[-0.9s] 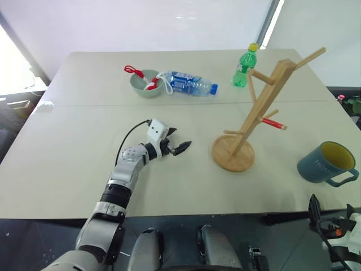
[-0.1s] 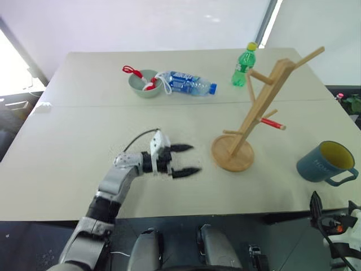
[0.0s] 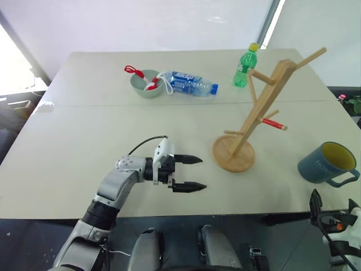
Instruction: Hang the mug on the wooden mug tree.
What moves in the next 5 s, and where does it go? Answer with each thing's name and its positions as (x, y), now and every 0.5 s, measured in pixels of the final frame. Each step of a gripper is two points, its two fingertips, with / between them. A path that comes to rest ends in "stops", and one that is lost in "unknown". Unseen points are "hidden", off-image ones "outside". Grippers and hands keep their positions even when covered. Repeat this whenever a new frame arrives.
blue mug with yellow interior: (327, 163) (327, 163) (327, 163) (328, 164) (315, 167) (286, 158) (269, 150) (260, 143) (253, 143) (260, 144) (256, 143)
left gripper: (203, 161)/(207, 186) (214, 167)/(216, 196) (218, 165)/(220, 196) (216, 164)/(219, 195) (215, 162)/(219, 192) (207, 156)/(212, 184) (198, 141)/(203, 167) (197, 130)/(203, 156) (198, 124)/(204, 151) (199, 123)/(205, 150) (171, 124)/(184, 141)
right gripper: (315, 189)/(349, 199) (333, 183)/(359, 193) (332, 178)/(356, 187) (337, 176)/(354, 178) (336, 174)/(344, 172) (302, 142)/(307, 140) (283, 127)/(287, 124) (273, 119)/(277, 116) (263, 123)/(272, 110) (276, 129)/(294, 105) (284, 144)/(306, 133)

